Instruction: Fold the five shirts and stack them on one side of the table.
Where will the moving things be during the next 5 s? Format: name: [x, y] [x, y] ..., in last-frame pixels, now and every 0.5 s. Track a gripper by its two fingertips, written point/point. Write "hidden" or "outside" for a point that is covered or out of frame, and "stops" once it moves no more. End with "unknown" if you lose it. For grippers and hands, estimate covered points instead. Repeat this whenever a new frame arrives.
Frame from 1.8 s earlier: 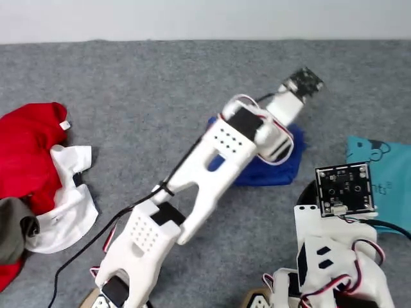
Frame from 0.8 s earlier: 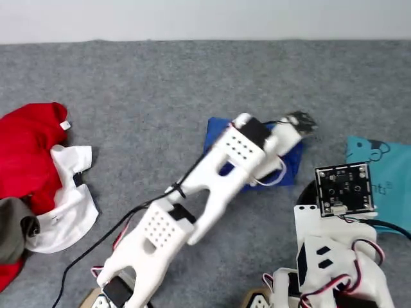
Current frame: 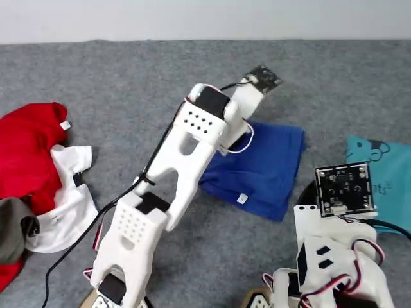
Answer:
blue shirt: [250, 166] [250, 167] [250, 167] [250, 167] [250, 167] [250, 167] [250, 167] [250, 167] [254, 161] [256, 155] [256, 156]
left gripper: [227, 147]/[221, 143] [234, 193]/[228, 190] [222, 185]/[216, 182] [216, 194]/[211, 191] [162, 156]/[155, 154] [116, 125]/[108, 124] [107, 125]/[100, 124] stops
right gripper: [318, 184]/[328, 183] [318, 184]/[328, 183] [318, 184]/[328, 183] [318, 184]/[328, 183] [302, 166]/[313, 166] [289, 152]/[301, 151] [288, 149]/[300, 148] [288, 152]/[297, 152] [292, 141]/[300, 141] [294, 136]/[302, 135] [290, 135]/[303, 135]

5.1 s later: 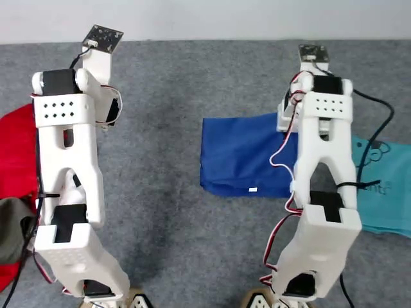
blue shirt: [256, 156] [253, 158] [242, 164] [253, 171] [265, 156] [266, 150] [266, 149] [266, 149] [268, 148] [279, 151] [302, 157]
right gripper: [290, 134]/[303, 135] [275, 154]/[296, 157] [257, 175]/[276, 171] [275, 179]/[285, 173] [296, 153]/[304, 148] [288, 136]/[303, 136] [271, 134]/[296, 141] [264, 148]/[299, 163] [270, 157]/[294, 167] [281, 156]/[293, 161] [302, 153]/[311, 155]

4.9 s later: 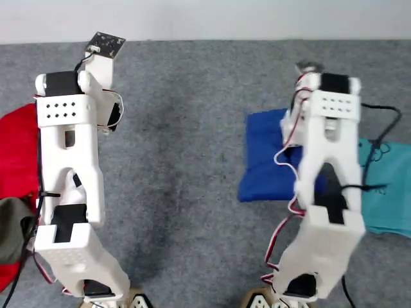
blue shirt: [292, 156] [344, 159] [370, 165] [379, 173] [387, 180] [388, 183] stops
left gripper: [110, 133]/[102, 132] [110, 133]/[102, 132] [110, 133]/[102, 132] [110, 133]/[102, 132] [110, 133]/[102, 132] [104, 131]/[96, 130] [91, 150]/[83, 149] [57, 195]/[41, 196] [32, 228]/[14, 231] [28, 237]/[19, 236] outside
right gripper: [291, 153]/[301, 155] [346, 153]/[355, 156] [376, 159]/[384, 162] [388, 169]/[396, 172] [400, 179]/[407, 182] outside [405, 201]/[410, 205] [389, 215]/[396, 219] [377, 225]/[386, 228] stops

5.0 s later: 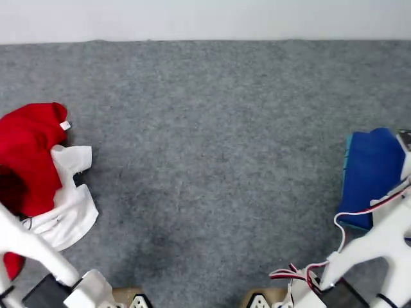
dark olive shirt: hidden [1, 199] [104, 173] [170, 157] [181, 157] [185, 157] [187, 156] [189, 156] stops
left gripper: outside outside outside [220, 90]/[211, 82] [264, 100]/[251, 81] [216, 129]/[201, 114] [144, 162]/[128, 155] [104, 184]/[85, 182] [110, 189]/[86, 188] [100, 194]/[88, 192] [107, 188]/[100, 186]
right gripper: [376, 225]/[385, 228] [376, 225]/[385, 228] [376, 225]/[385, 228] [374, 226]/[382, 229] [367, 228]/[376, 232] [356, 227]/[365, 231] [343, 225]/[353, 228] [333, 228]/[343, 232] [328, 235]/[338, 238] stops

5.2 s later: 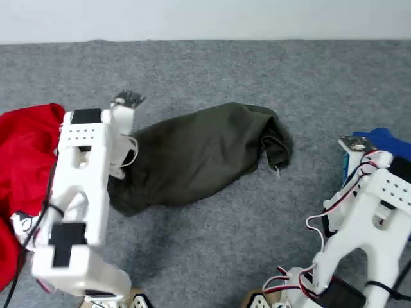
dark olive shirt: [192, 155] [181, 145] [164, 148] [163, 148] [161, 146] [162, 148] [162, 148] [162, 148] [162, 148] [164, 147] [168, 144]
left gripper: [115, 182]/[108, 180] [69, 163]/[62, 162] [45, 162]/[38, 162] [45, 162]/[38, 162] [45, 163]/[38, 164] [51, 170]/[44, 171] [51, 170]/[44, 171] [51, 170]/[44, 171] [51, 170]/[44, 171] [51, 168]/[44, 169] [50, 165]/[43, 165]
right gripper: [328, 235]/[338, 238] [301, 201]/[311, 199] [247, 189]/[257, 185] [214, 166]/[222, 161] [200, 134]/[208, 130] [198, 141]/[211, 135] [192, 165]/[211, 156] [194, 180]/[210, 172] [198, 179]/[207, 173] [204, 164]/[211, 159] [216, 132]/[223, 127]

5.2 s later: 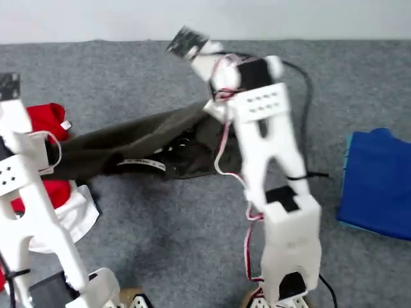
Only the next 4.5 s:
dark olive shirt: [170, 143] [195, 122] [218, 96] [212, 132] [200, 169] [215, 166] [214, 171] [213, 176] [212, 182] [212, 188]
left gripper: [50, 163]/[43, 164] [61, 91]/[53, 91] [49, 3]/[39, 3] [24, 28]/[16, 29] [27, 75]/[23, 76] [121, 73]/[115, 69] [124, 99]/[117, 96] [126, 125]/[119, 122] [127, 162]/[121, 158] [128, 214]/[122, 210]
right gripper: [222, 119]/[229, 114] [292, 64]/[298, 59] [369, 22]/[376, 19] [403, 60]/[410, 57] [392, 108]/[399, 106] [347, 103]/[353, 100] [333, 110]/[340, 106] [320, 117]/[327, 113] [311, 134]/[319, 131] [310, 167]/[317, 163]

